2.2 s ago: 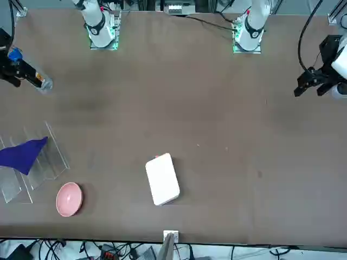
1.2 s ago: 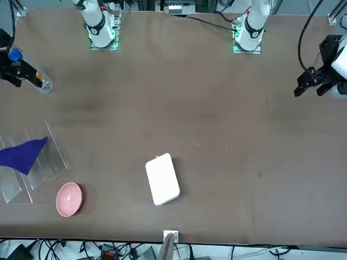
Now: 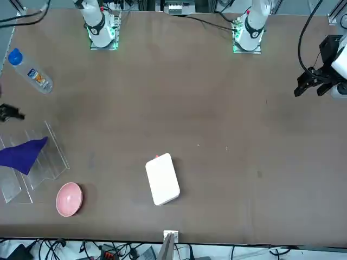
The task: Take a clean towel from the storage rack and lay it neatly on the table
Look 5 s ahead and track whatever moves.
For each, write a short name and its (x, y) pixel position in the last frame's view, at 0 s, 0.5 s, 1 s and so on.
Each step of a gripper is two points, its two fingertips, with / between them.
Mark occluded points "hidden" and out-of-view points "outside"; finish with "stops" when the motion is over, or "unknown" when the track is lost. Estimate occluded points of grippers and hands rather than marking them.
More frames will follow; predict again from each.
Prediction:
purple towel: (23, 155) (23, 155) (23, 155) (23, 155) (23, 155) (23, 155) (23, 155) (23, 155) (23, 155) (22, 154) (19, 146)

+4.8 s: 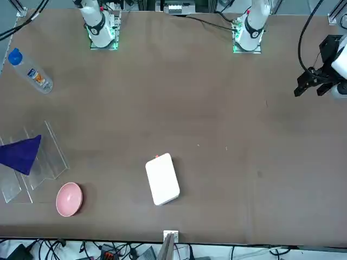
purple towel: (21, 153) (16, 139) (30, 132) (49, 127) (63, 122) (73, 118) (82, 114) (89, 111) (96, 109) (103, 106) (106, 103)
left gripper: outside outside (15, 125)/(14, 128) (35, 120)/(34, 122) (53, 114)/(52, 117) (69, 109)/(67, 111) (85, 103)/(83, 105) (94, 100)/(93, 102) (104, 97)/(103, 99) (114, 94)/(112, 96) (124, 91)/(122, 93)

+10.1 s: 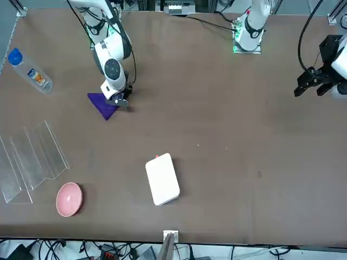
left gripper: (130, 91)/(125, 92) (130, 91)/(126, 92) (130, 91)/(127, 92) (130, 91)/(128, 92) (131, 91)/(128, 92) (131, 91)/(128, 92) (131, 92)/(128, 92) (130, 92)/(127, 92) (126, 95)/(124, 95) (118, 102)/(115, 103) (105, 113)/(103, 114)

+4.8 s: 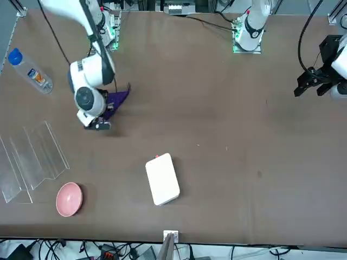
purple towel: (107, 103) (105, 106) (103, 108) (102, 110) stops
left gripper: (111, 107)/(109, 108) (99, 118)/(97, 120) (96, 123)/(93, 125) (93, 128)/(90, 130) (91, 129)/(88, 132) (90, 125)/(87, 128) (91, 114)/(87, 117) (91, 103)/(87, 107) (92, 95)/(87, 98) stops

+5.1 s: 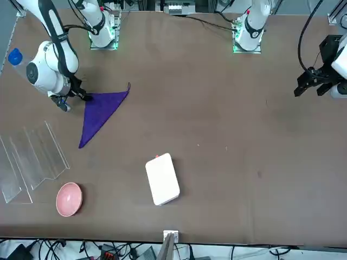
purple towel: (100, 112) (100, 112) (100, 112) (100, 112) (100, 112) (100, 112) (101, 112) (101, 112) (104, 115) (106, 117) (107, 118)
left gripper: (92, 97)/(88, 100) (92, 97)/(89, 100) (92, 97)/(89, 99) (92, 96)/(89, 98) (91, 96)/(89, 98) (89, 96)/(87, 99) (98, 109)/(96, 111) (107, 121)/(105, 123) (112, 132)/(110, 134) (115, 137)/(113, 139) (118, 140)/(115, 142)

